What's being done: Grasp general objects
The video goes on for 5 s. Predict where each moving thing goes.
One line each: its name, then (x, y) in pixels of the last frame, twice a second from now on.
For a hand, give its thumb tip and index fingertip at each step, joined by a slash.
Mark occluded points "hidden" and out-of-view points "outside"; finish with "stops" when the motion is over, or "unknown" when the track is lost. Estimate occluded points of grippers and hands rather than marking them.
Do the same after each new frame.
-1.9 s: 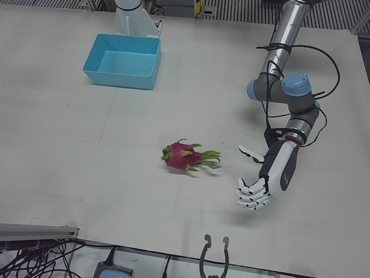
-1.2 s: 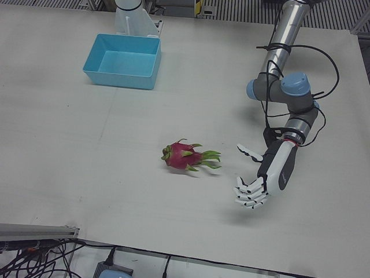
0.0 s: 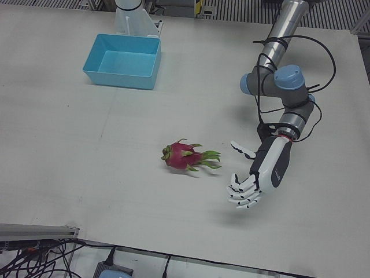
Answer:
white five-fingered robot hand: (232, 142)/(234, 174) (208, 145)/(201, 170) (183, 148)/(169, 166) (162, 150)/(141, 162) (173, 154)/(151, 169) (175, 156)/(152, 171) (177, 157)/(154, 172) (180, 157)/(157, 173) (184, 156)/(162, 173) (188, 154)/(166, 173) (191, 152)/(170, 172)

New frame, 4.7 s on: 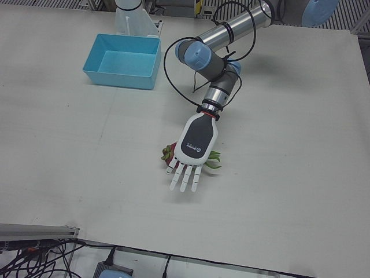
pink dragon fruit with green leaves: (187, 157) (188, 155) (189, 152) (190, 149) (186, 142) (185, 138) (185, 139) (186, 141) (186, 142) (187, 142) (185, 137)
white five-fingered robot hand: (190, 153)/(168, 173) (191, 151)/(171, 172) (192, 148)/(174, 171) (192, 145)/(177, 169) (188, 137)/(176, 160) (185, 133)/(173, 155) (181, 132)/(168, 152) (179, 132)/(164, 149) (178, 131)/(162, 147) (178, 131)/(161, 145) (175, 126)/(158, 141)

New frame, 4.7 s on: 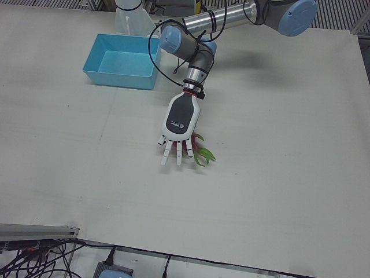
pink dragon fruit with green leaves: (187, 142) (183, 132) (179, 122) (156, 105) (119, 85) (102, 67) (114, 54) (126, 42) (128, 42) (120, 55) (114, 64)
white five-fingered robot hand: (177, 131)/(160, 144) (174, 123)/(157, 138) (170, 115)/(153, 132) (149, 99)/(131, 111) (115, 77)/(95, 80) (99, 59)/(77, 57) (109, 48)/(87, 45) (120, 37)/(97, 33) (121, 40)/(98, 38) (112, 59)/(88, 60) (106, 73)/(82, 76)

